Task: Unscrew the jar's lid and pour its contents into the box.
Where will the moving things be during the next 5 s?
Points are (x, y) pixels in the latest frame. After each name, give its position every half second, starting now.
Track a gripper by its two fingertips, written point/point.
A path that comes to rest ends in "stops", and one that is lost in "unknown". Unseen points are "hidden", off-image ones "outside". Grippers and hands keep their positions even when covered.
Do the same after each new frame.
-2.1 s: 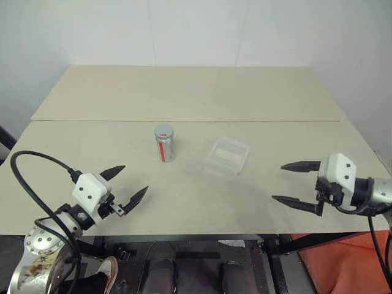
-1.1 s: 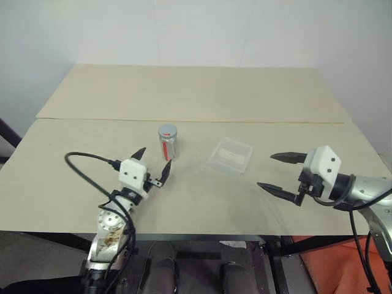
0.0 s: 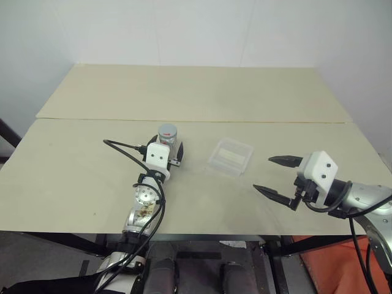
silver jar with red stripe: (169, 145) (170, 144) (180, 147) (192, 151) (202, 154) (202, 153) (203, 153) (209, 162) (215, 171) (220, 166) (211, 153)
grey lid with red mark: (168, 131) (170, 130) (182, 133) (195, 137) (206, 140) (206, 140) (206, 139) (212, 150) (219, 160) (224, 156) (214, 141)
left gripper: (158, 135)/(182, 142) (162, 137)/(176, 140) (173, 139)/(187, 145) (186, 143)/(199, 152) (197, 145)/(209, 157) (197, 144)/(210, 157) (197, 144)/(210, 157) (203, 153)/(215, 168) (209, 161)/(221, 179) (215, 157)/(226, 174) (205, 145)/(220, 155)
right gripper: (268, 159)/(253, 185) (268, 158)/(253, 184) (250, 149)/(233, 172) (228, 137)/(208, 157) (211, 127)/(189, 144) (209, 127)/(190, 143) (207, 128)/(191, 142) (206, 139)/(201, 160) (205, 151)/(211, 178) (214, 146)/(220, 178) (230, 131)/(219, 163)

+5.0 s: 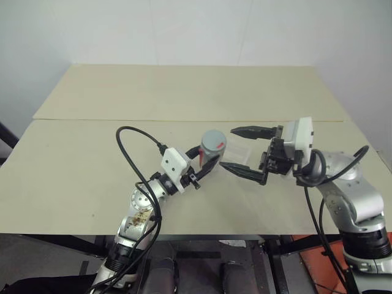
silver jar with red stripe: (211, 153) (208, 151) (208, 151) (207, 151) (210, 172) (211, 176) (215, 173) stops
grey lid with red mark: (214, 141) (211, 138) (211, 138) (210, 138) (212, 160) (214, 165) (217, 162) stops
left gripper: (205, 145)/(220, 155) (202, 142)/(216, 154) (202, 143)/(216, 155) (202, 143)/(215, 155) (204, 163)/(217, 179) (206, 167)/(218, 183) (209, 164)/(220, 181) stops
right gripper: (230, 131)/(219, 163) (224, 121)/(204, 145) (217, 121)/(195, 141) (210, 124)/(195, 140) (203, 147)/(200, 170) (200, 154)/(208, 179) (199, 148)/(204, 179) (198, 143)/(198, 175) (205, 145)/(206, 176) (212, 144)/(213, 175) (212, 145)/(212, 176)

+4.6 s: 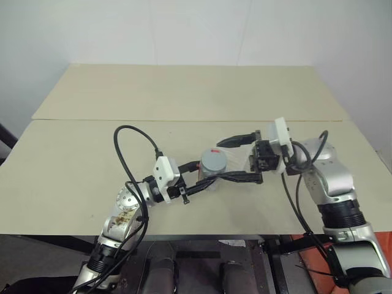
right gripper: (216, 145)/(217, 176) (211, 145)/(211, 176) (205, 145)/(205, 177) (203, 145)/(203, 177) (212, 145)/(212, 177) (223, 149)/(224, 181) (212, 153)/(213, 186) (202, 148)/(200, 180) (210, 146)/(208, 177) (214, 147)/(213, 178) (213, 151)/(212, 177)

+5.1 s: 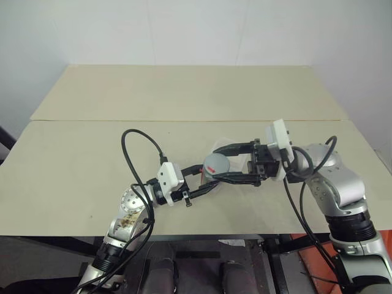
silver jar with red stripe: (214, 175) (214, 175) (205, 167) (196, 156) (198, 144) (211, 132) (220, 125) (216, 123) (210, 116) (226, 117) (231, 113)
grey lid with red mark: (216, 165) (223, 150) (252, 159) (270, 183) (272, 192) (273, 193) (273, 193) (272, 193) (273, 192) hidden hidden
small brown nut: hidden hidden hidden hidden hidden hidden hidden hidden hidden (234, 145) (238, 154)
left gripper: (208, 165)/(220, 182) (209, 166)/(221, 182) (201, 159)/(212, 172) (193, 150)/(204, 162) (195, 137)/(201, 149) (211, 129)/(216, 133) (222, 125)/(228, 124) (213, 120)/(222, 127) (208, 106)/(213, 120) (228, 115)/(234, 119) (232, 115)/(240, 110)
right gripper: (213, 152)/(212, 176) (221, 137)/(217, 158) (253, 150)/(244, 165) (272, 172)/(258, 185) (273, 161)/(254, 177) (270, 151)/(250, 169) (268, 155)/(249, 173) (268, 157)/(248, 174) (268, 156)/(248, 173) (266, 159)/(247, 177) (266, 161)/(246, 178)

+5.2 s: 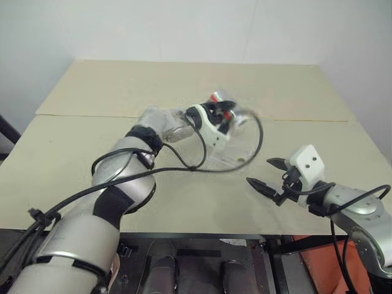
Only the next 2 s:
silver jar with red stripe: (228, 110) (200, 111) (194, 126) (189, 133) (183, 138)
left gripper: (228, 111)/(236, 104) (194, 107)/(207, 116) (186, 122)/(202, 131) (180, 129)/(199, 140) (173, 137)/(195, 148)
right gripper: (266, 160)/(246, 178) (264, 161)/(244, 178) (261, 163)/(242, 179) (259, 162)/(241, 179) (257, 162)/(239, 179)

